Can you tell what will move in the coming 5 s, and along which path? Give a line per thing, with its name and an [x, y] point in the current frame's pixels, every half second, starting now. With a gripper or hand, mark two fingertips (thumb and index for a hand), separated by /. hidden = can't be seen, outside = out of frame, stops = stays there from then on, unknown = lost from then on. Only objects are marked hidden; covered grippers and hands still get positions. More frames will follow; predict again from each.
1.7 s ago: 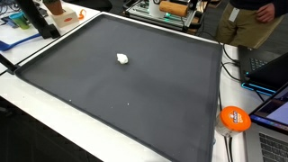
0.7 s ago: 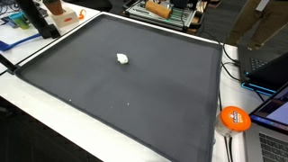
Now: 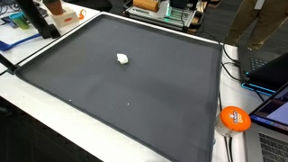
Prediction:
wooden roller with handle: [146, 2] [137, 7] [129, 12] [123, 18] [123, 26] [123, 34] [122, 41] [121, 45] [121, 45] [120, 44] [119, 48]
gripper: outside outside outside outside outside [113, 11]/[125, 13] [118, 20]/[130, 21] [113, 22]/[125, 23] [112, 21]/[124, 19] [109, 21]/[122, 19] [108, 29]/[120, 27]

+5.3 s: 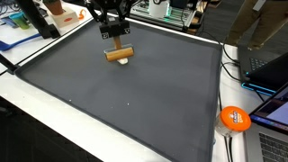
wooden roller with handle: [119, 50] [121, 54] [120, 52] [119, 48] [118, 43] [119, 45] [121, 48] [122, 51] [124, 56] [116, 19] [116, 4]
gripper: [109, 31]/[120, 29] [112, 35]/[123, 32] [110, 33]/[122, 30] [108, 30]/[119, 27] [108, 28]/[119, 26] [112, 17]/[125, 15] [113, 31]/[125, 29] [115, 33]/[126, 31] [115, 36]/[127, 34] outside outside

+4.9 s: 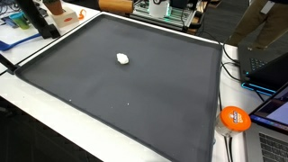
wooden roller with handle: [116, 2] [114, 10] [94, 3] [95, 9] [96, 23] [99, 23] [98, 27] [98, 36] [100, 41] [104, 46] [107, 50]
gripper: outside outside outside outside outside outside outside [74, 2]/[87, 8] [76, 7]/[88, 13] [81, 17]/[92, 23] [87, 23]/[97, 30]

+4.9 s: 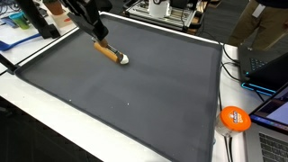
wooden roller with handle: [107, 50] [107, 49] [109, 43] [116, 50] [117, 50] [117, 44] [117, 33] [119, 29] [121, 27] [126, 21] [123, 22]
bystander's hand: outside outside [284, 23]/[283, 28] [280, 20]/[279, 24] outside outside [285, 17]/[285, 22] [283, 18]/[283, 23] stops
gripper: [86, 22]/[97, 29] [87, 24]/[98, 31] [87, 4]/[98, 12] [97, 13]/[109, 20] [99, 12]/[110, 17] [98, 12]/[109, 17] outside outside outside outside outside

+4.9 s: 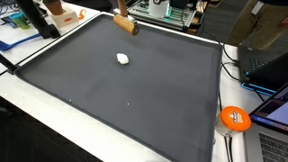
wooden roller with handle: [126, 20] [115, 25] [108, 29] [107, 30] [108, 31] [112, 30] [113, 32] [114, 32] [115, 32] [114, 35] [116, 37]
bystander's hand: [283, 19]/[282, 23] [280, 16]/[279, 21] [276, 14]/[275, 19] [271, 15]/[271, 19] [268, 15]/[269, 19] [270, 15]/[271, 19] stops
gripper: outside outside outside outside outside/[112, 0] outside outside [106, 1]/[117, 2] [109, 1]/[120, 3] [109, 4]/[120, 6] [111, 7]/[122, 8]

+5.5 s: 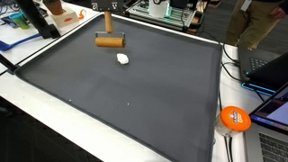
wooden roller with handle: [110, 36] [111, 37] [113, 38] [115, 39] [116, 40] [117, 40] [118, 41] [118, 42] [118, 39] [120, 39] [126, 41]
gripper: [103, 8]/[113, 8] [104, 10]/[114, 10] [106, 10]/[117, 10] [111, 11]/[122, 11] [112, 11]/[124, 11] [109, 13]/[120, 13] [110, 16]/[121, 15] [111, 16]/[122, 16] [110, 13]/[121, 12] [113, 14]/[124, 14] [119, 18]/[129, 17]

